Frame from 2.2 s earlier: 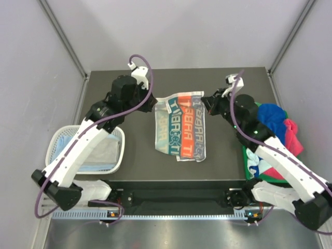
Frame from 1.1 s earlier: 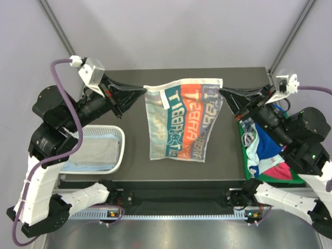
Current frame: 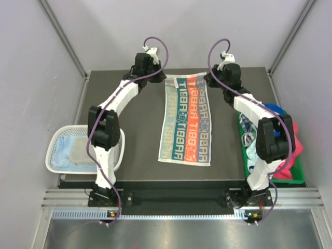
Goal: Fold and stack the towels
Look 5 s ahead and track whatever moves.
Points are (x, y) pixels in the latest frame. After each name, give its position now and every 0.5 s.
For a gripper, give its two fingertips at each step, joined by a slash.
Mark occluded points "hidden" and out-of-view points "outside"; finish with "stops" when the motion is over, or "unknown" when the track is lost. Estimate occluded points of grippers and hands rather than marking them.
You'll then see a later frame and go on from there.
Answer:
striped RABBIT print towel: (186, 122) (186, 127) (186, 136) (186, 140) stops
robot's left gripper: (165, 77)/(165, 77) (160, 94)/(160, 94) (164, 109)/(164, 109) (162, 118)/(162, 118) (162, 129)/(162, 129) (161, 135)/(161, 135) (159, 136)/(159, 136) (159, 144)/(159, 144) (156, 148)/(160, 149) (161, 132)/(163, 132) (162, 156)/(163, 157)
robot's right gripper: (205, 77)/(205, 77) (208, 93)/(208, 93) (211, 112)/(211, 112) (214, 123)/(214, 123) (211, 137)/(211, 137) (211, 142)/(211, 142) (212, 141)/(212, 141) (210, 149)/(210, 149) (208, 150)/(211, 150) (209, 140)/(213, 141) (206, 154)/(209, 155)

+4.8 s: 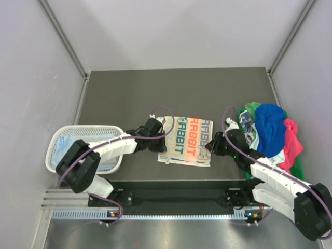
robot's left gripper: (165, 150)/(166, 150) (163, 158)/(164, 158) (162, 159)/(163, 159) (160, 152)/(162, 152) (171, 119)/(173, 119) (166, 122)/(168, 122) (164, 121)/(166, 120) (163, 117)/(165, 116) (158, 117)/(165, 116) (161, 120)/(167, 119) (162, 120)/(167, 119)
robot's right gripper: (206, 146)/(209, 146) (205, 155)/(209, 156) (205, 156)/(209, 157) (209, 147)/(214, 148) (186, 122)/(189, 123) (185, 123)/(186, 124) (200, 120)/(202, 121) (210, 122)/(211, 122) (211, 119)/(215, 121) (208, 119)/(211, 120) (209, 121)/(214, 122)

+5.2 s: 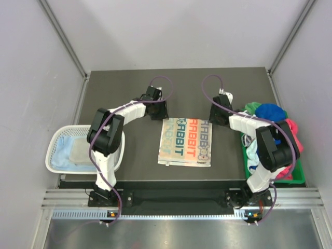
striped RABBIT print towel: (185, 143) (185, 143) (185, 143) (185, 143) (184, 137) (178, 122) (179, 120) (179, 125) (178, 128) stops
robot's left gripper: (162, 119)/(168, 119) (162, 119)/(167, 119) (163, 120)/(167, 119) (163, 120)/(165, 120) (163, 116)/(163, 116) (156, 101)/(156, 101) (158, 101)/(158, 101) (154, 111)/(154, 111) (153, 122)/(153, 122) (154, 124)/(154, 124) (154, 129)/(154, 129)
robot's right gripper: (211, 120)/(217, 121) (209, 120)/(215, 121) (208, 123)/(213, 124) (208, 122)/(210, 122) (205, 117)/(205, 117) (201, 102)/(201, 102) (204, 102)/(204, 102) (203, 112)/(203, 112) (203, 122)/(203, 122) (204, 126)/(204, 126) (204, 131)/(204, 131)

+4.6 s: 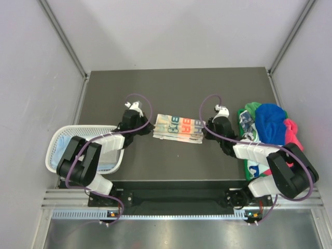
robot's left gripper: (154, 127)/(154, 127) (154, 129)/(154, 129) (152, 125)/(154, 124) (157, 133)/(157, 133) (152, 131)/(157, 130) (150, 128)/(159, 126) (149, 130)/(158, 128) (132, 103)/(141, 101) (129, 109)/(139, 107) (124, 108)/(134, 105) (110, 99)/(120, 96)
robot's right gripper: (204, 129)/(204, 129) (204, 131)/(206, 131) (204, 128)/(207, 129) (194, 143)/(195, 143) (193, 142)/(194, 142) (198, 141)/(200, 141) (188, 134)/(194, 135) (158, 126)/(170, 126) (159, 127)/(171, 127) (157, 127)/(170, 127) (157, 129)/(170, 128)

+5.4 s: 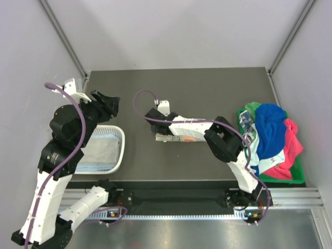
striped RABBIT print towel: (181, 130) (179, 133) (176, 136) (169, 139) (127, 143) (108, 147) (100, 149) (96, 150) stops
robot's left gripper: (109, 100)/(119, 97) (109, 100)/(119, 97) (110, 100)/(120, 97) (109, 100)/(120, 97) (106, 108)/(116, 105) (95, 116)/(104, 113) (97, 116)/(107, 114) (100, 118)/(109, 115) (100, 117)/(109, 115) (110, 107)/(119, 105) (141, 115)/(150, 112)
robot's right gripper: (157, 130)/(170, 128) (157, 130)/(170, 128) (164, 130)/(168, 130) (153, 139)/(155, 139) (112, 134)/(114, 135) (89, 140)/(90, 141) (82, 140)/(83, 140) (81, 141)/(86, 143) (76, 139)/(85, 143) (103, 125)/(115, 126) (175, 108)/(191, 111)

